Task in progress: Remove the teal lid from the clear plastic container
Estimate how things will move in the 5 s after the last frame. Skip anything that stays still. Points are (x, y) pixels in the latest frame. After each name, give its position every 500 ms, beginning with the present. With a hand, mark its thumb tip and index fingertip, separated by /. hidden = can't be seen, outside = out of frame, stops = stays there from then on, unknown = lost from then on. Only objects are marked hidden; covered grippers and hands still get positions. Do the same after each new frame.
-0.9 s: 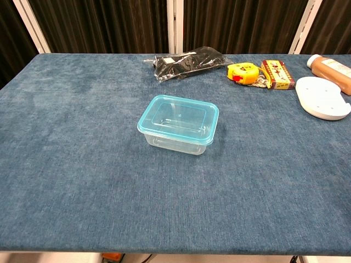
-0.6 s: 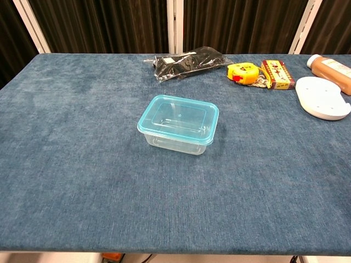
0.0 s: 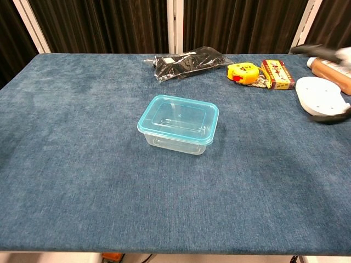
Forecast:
teal plastic lid: (179, 118) (175, 118) (157, 116) (158, 116) (159, 115) (160, 114) (164, 112) (165, 112) (166, 112) (165, 111) (166, 108)
clear plastic container: (178, 126) (174, 126) (157, 124) (158, 124) (159, 123) (160, 122) (163, 119) (165, 119) stops
left robot hand: outside outside outside (131, 139)/(168, 83) (138, 139)/(170, 87) (144, 140)/(171, 92) (148, 137)/(169, 92) (150, 137)/(171, 92) stops
right robot hand: (311, 118)/(292, 50) (221, 123)/(196, 65) (210, 111)/(187, 53) (274, 92)/(273, 17) (298, 88)/(290, 5) (281, 97)/(258, 16) (241, 120)/(216, 46) (208, 135)/(179, 64) (192, 138)/(167, 68) (189, 134)/(169, 63) (190, 125)/(172, 52)

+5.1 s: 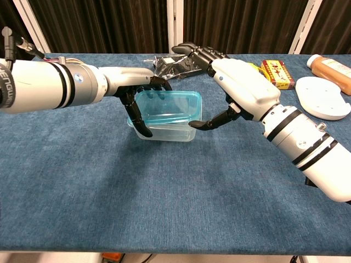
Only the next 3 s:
teal plastic lid: (166, 107) (166, 104) (166, 104) (165, 102) (167, 95) (175, 65) (241, 57)
left robot hand: (151, 136)/(171, 91) (152, 135)/(172, 89) (150, 136)/(173, 87) (145, 132)/(169, 81) (137, 118)/(163, 64) (100, 84)/(114, 26) (26, 88)/(31, 24)
right robot hand: (190, 123)/(173, 49) (189, 112)/(173, 74) (190, 113)/(183, 95) (192, 110)/(187, 97) (193, 99)/(190, 93) (205, 64)/(200, 54) (266, 54)/(265, 44)

